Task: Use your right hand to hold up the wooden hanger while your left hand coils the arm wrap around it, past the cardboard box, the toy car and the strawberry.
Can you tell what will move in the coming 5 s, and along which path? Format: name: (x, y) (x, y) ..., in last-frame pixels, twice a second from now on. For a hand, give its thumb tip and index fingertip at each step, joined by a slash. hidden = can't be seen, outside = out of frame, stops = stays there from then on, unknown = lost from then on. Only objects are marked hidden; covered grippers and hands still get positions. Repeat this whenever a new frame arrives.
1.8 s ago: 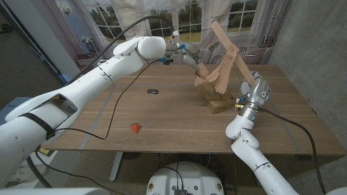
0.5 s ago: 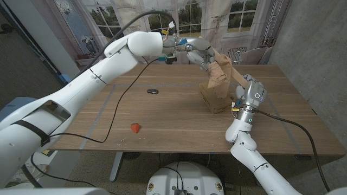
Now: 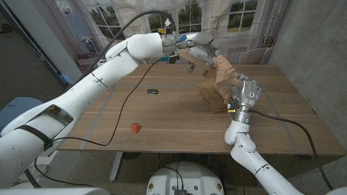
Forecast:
wooden hanger with metal clips: (213, 72) (209, 77) (205, 80) (205, 81) (206, 81) (209, 80) (213, 77) (218, 71) (223, 65) (224, 61) (224, 59)
tan arm wrap: (226, 75) (225, 75) (216, 73) (211, 72) (207, 69) (205, 73) (205, 74) (209, 71) (214, 68) (216, 67) (216, 67)
left robot hand: (214, 64)/(219, 55) (218, 55)/(223, 48) (219, 48)/(220, 40) (210, 40)/(211, 33) (198, 35)/(198, 29) (189, 39)/(189, 34) (181, 46)/(182, 42) (181, 55)/(183, 51) (186, 64)/(189, 60) (193, 72)/(196, 68) (199, 79)/(204, 74)
right robot hand: (234, 87)/(238, 76) (233, 91)/(232, 79) (230, 92)/(231, 80) (232, 93)/(232, 81) (233, 93)/(233, 81) (235, 94)/(235, 81) (238, 92)/(240, 80) (241, 89)/(243, 77) (244, 86)/(246, 74) (243, 84)/(247, 72) (242, 81)/(248, 71)

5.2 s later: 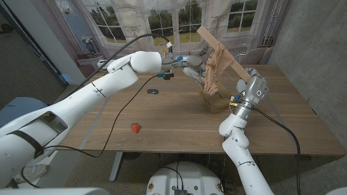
wooden hanger with metal clips: (224, 58) (222, 60) (220, 63) (219, 66) (216, 70) (212, 74) (208, 78) (207, 77) stops
tan arm wrap: (217, 67) (218, 71) (221, 73) (225, 71) (224, 67) (217, 66) (209, 65) (205, 64) (201, 69) (200, 74) (199, 80)
left robot hand: (202, 82)/(207, 77) (209, 83)/(214, 77) (214, 80)/(218, 72) (218, 72)/(221, 63) (219, 64)/(222, 55) (218, 57)/(218, 49) (216, 50)/(215, 43) (210, 52)/(209, 46) (205, 58)/(204, 53) (206, 61)/(204, 53) (213, 61)/(208, 46)
right robot hand: (242, 80)/(248, 70) (239, 80)/(244, 70) (237, 81)/(242, 71) (236, 83)/(240, 73) (234, 86)/(238, 75) (233, 88)/(235, 76) (231, 89)/(232, 77) (230, 89)/(231, 76) (229, 87)/(230, 75) stops

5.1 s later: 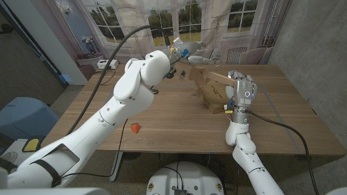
wooden hanger with metal clips: (205, 75) (201, 74) (197, 73) (197, 72) (201, 74) (205, 76) (209, 79) (214, 83) (216, 86) (218, 85) (219, 86)
tan arm wrap: (198, 81) (191, 85) (189, 80) (187, 85) (191, 86) (194, 86) (197, 89) (200, 92) stops
left robot hand: (214, 61)/(208, 44) (214, 45)/(206, 27) (195, 23)/(184, 8) (179, 15)/(169, 1) (175, 15)/(167, 1) (171, 15)/(164, 1) (172, 15)/(167, 2) (175, 16)/(171, 3) (177, 16)/(173, 3) stops
right robot hand: (229, 86)/(230, 73) (225, 84)/(225, 72) (221, 82)/(221, 71) (220, 82)/(220, 71) (223, 84)/(225, 74) (227, 86)/(229, 76) (230, 88)/(234, 79) (234, 91)/(238, 82) (236, 94)/(242, 85) (233, 93)/(244, 87) (232, 90)/(243, 87)

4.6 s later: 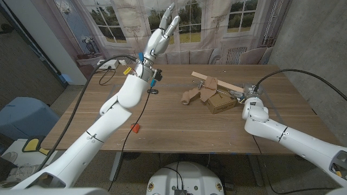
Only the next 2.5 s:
left robot hand: (178, 17)/(174, 3) (180, 17)/(175, 4) (181, 17)/(175, 4) (179, 22)/(174, 11) (176, 29)/(171, 21) (173, 37)/(169, 31)
right robot hand: (233, 93)/(245, 87) (232, 89)/(243, 87) (232, 85)/(242, 88) (237, 78)/(244, 80) (246, 68)/(248, 67) (255, 58)/(252, 54)

